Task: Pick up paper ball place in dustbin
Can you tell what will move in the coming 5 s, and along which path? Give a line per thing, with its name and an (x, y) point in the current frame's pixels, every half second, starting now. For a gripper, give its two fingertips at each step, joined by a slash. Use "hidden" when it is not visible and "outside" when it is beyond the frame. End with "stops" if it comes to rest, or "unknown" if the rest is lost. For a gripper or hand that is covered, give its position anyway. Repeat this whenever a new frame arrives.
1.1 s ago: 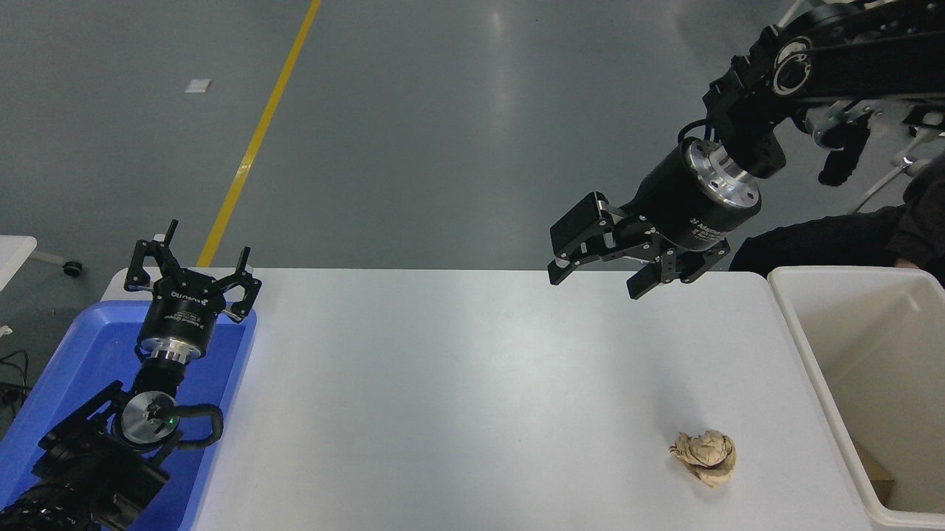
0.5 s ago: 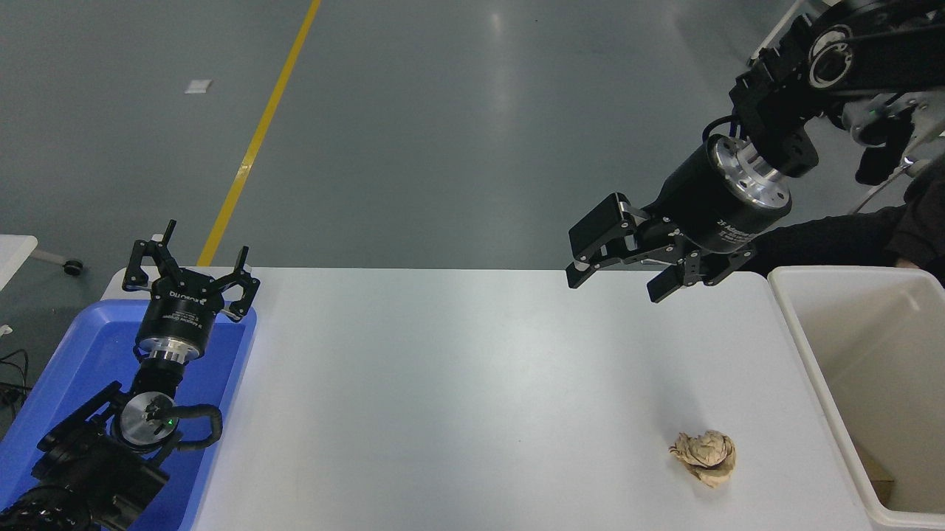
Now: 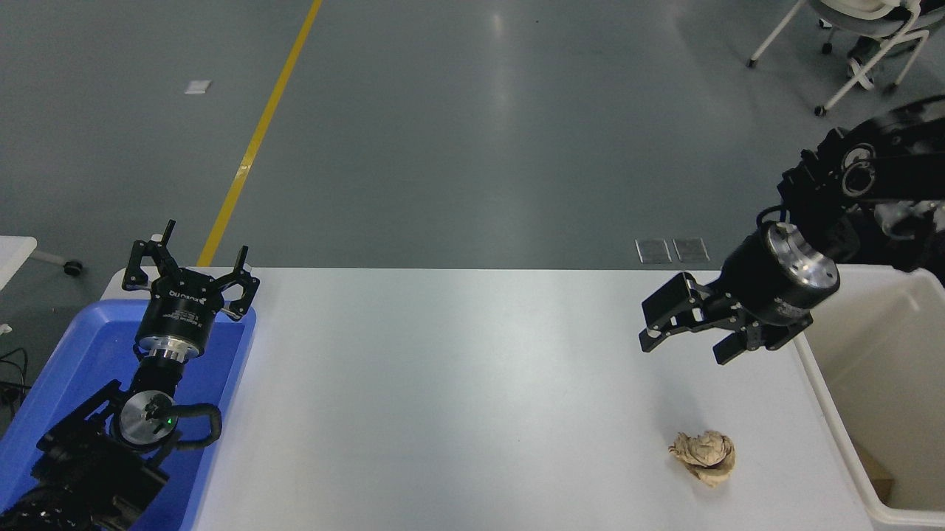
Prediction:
crumpled brown paper ball: (704, 457) (704, 457) (705, 458) (711, 460) (738, 413) (781, 326) (810, 261) (871, 239) hidden (942, 350) (940, 371)
robot's right gripper: (650, 350)/(719, 361) (689, 421)/(751, 433) (693, 456)/(751, 463) (690, 457)/(728, 462) (732, 434)/(732, 434) (780, 334)/(780, 334) (807, 258)/(807, 258) (875, 235)/(875, 235) outside outside outside

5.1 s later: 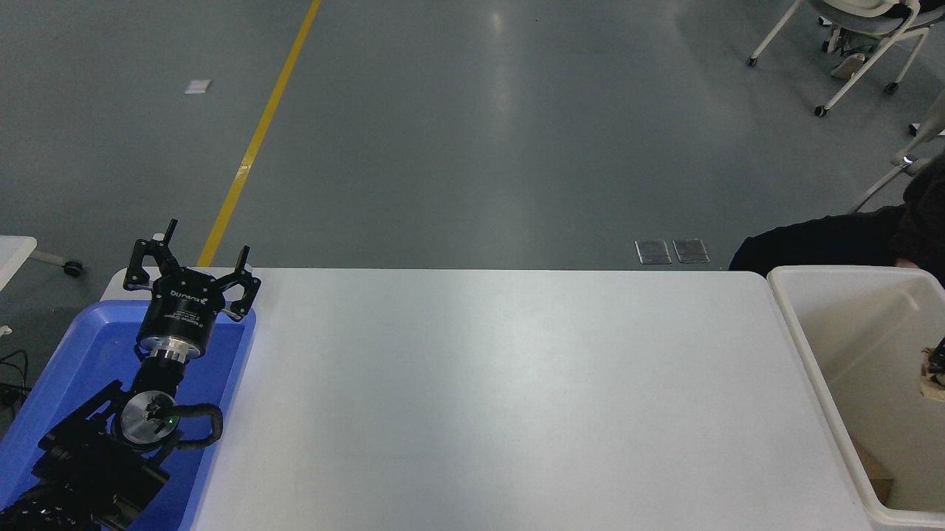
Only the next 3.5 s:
crumpled brown paper ball: (939, 376) (929, 369) (888, 373) (870, 379) hidden hidden hidden hidden
robot's right gripper: outside (942, 368)/(942, 368) (901, 371)/(901, 371) (867, 353)/(907, 405) (865, 353)/(904, 405) (832, 304)/(881, 347) (682, 276)/(742, 298) (576, 305)/(649, 310)

